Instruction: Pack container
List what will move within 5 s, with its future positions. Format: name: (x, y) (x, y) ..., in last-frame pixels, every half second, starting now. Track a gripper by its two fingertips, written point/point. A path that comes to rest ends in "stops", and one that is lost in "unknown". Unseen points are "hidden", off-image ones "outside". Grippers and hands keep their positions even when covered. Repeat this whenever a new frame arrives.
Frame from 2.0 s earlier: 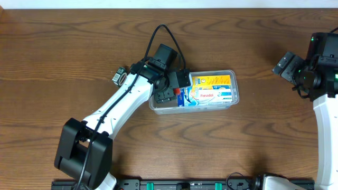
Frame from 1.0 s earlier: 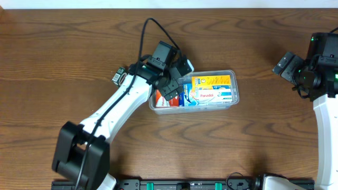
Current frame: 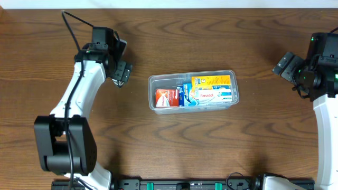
small dark green box with white circle: (120, 78) hidden hidden hidden hidden hidden (163, 75) (171, 84) (171, 91) (169, 95) (163, 99)
robot's left gripper: (102, 65)/(125, 74) (108, 72)/(123, 79) (111, 74)/(121, 79) (114, 76)/(119, 78) (117, 65)/(123, 66) (146, 63)/(150, 63) (155, 79)/(159, 78) (161, 87)/(165, 86) (162, 95)/(166, 94) (162, 94)/(168, 93) (161, 94)/(170, 92)

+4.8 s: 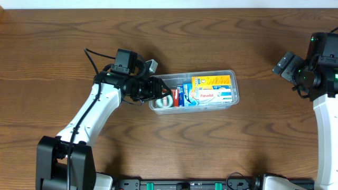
robot's left gripper: (161, 94)/(170, 92) (161, 92)/(171, 90) (150, 88)/(162, 88) (105, 89)/(136, 99) (92, 124)/(125, 134) (98, 101)/(129, 110) (105, 101)/(133, 110) (101, 105)/(128, 110) (97, 106)/(125, 109) stops

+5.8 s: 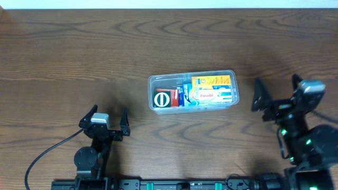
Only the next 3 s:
robot's right gripper: (257, 79)/(291, 76) (242, 103)/(271, 97) (238, 108)/(266, 104) stops

